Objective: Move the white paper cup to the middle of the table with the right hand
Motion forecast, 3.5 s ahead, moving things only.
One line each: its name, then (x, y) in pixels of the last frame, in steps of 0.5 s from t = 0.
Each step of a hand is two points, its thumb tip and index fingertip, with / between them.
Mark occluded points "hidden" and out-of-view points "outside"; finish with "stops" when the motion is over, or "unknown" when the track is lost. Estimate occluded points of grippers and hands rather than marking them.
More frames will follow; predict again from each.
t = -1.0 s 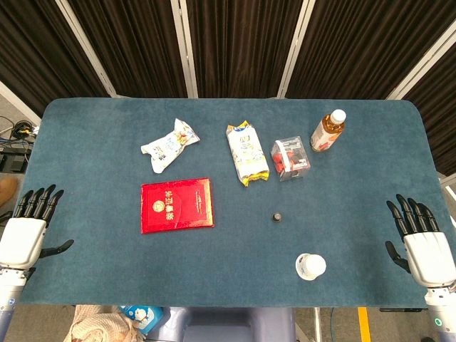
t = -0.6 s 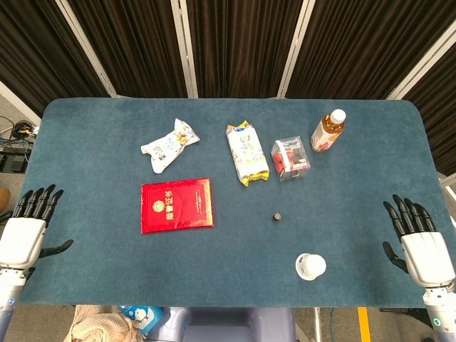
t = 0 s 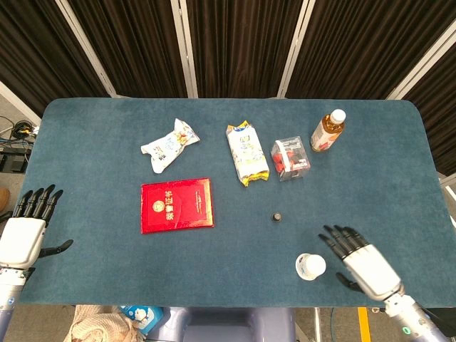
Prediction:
white paper cup: (311, 266) (311, 266) (311, 267) (312, 269) (298, 245) (285, 224) (283, 219) (282, 216)
right robot hand: (337, 274)/(319, 235) (317, 286)/(294, 250) (320, 284)/(303, 259) (314, 279)/(305, 263) (301, 255)/(294, 238) (289, 235)/(282, 218) (284, 230)/(277, 211) (294, 230)/(283, 201)

